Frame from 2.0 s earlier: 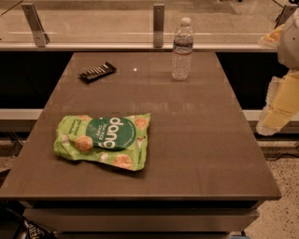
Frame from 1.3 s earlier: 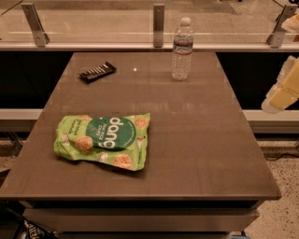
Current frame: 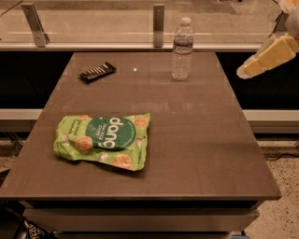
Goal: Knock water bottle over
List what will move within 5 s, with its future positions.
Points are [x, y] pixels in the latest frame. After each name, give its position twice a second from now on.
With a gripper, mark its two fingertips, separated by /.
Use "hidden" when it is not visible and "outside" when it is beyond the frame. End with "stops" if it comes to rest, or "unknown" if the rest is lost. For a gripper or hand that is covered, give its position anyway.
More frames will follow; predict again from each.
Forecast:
robot gripper with yellow fingers: [240, 73]/[281, 4] [231, 71]/[272, 5] [219, 68]/[260, 9] [207, 64]/[246, 12] [195, 61]/[232, 16] [187, 60]/[222, 21] [181, 61]/[214, 25] [175, 61]/[208, 28] [170, 61]/[204, 28] [167, 58]/[199, 27] [166, 54]/[190, 30]

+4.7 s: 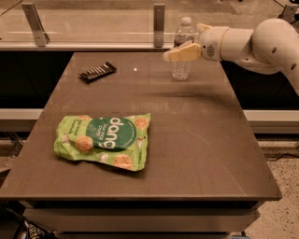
clear plastic water bottle: [183, 50] [182, 50] [179, 50] [178, 49] [178, 45] [185, 42] [193, 43] [199, 46] [203, 51] [204, 57] [203, 64]
robot gripper with yellow fingers: [166, 56]/[197, 27] [167, 52]/[188, 31] [169, 47]/[181, 34] [168, 45]/[180, 32] [168, 41]/[180, 28] [173, 38]/[184, 25] [179, 39]/[189, 26] [183, 41]/[193, 28] [185, 46]/[194, 33] [186, 53]/[195, 39] [184, 60]/[193, 45]

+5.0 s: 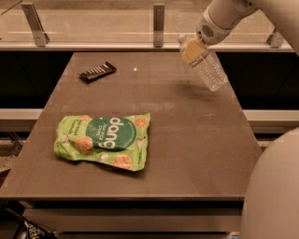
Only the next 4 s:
clear plastic water bottle: [203, 64] [200, 70] [197, 72] [193, 73] [190, 74] [188, 75] [186, 76] [186, 76] [188, 74]
robot gripper with yellow fingers: [184, 60]/[193, 45] [181, 66]/[190, 52] [178, 70]/[187, 55] [175, 72]/[183, 58] [171, 75]/[180, 60] [169, 77]/[178, 62] [167, 79]/[176, 64] [166, 81]/[177, 63] [160, 85]/[180, 57]

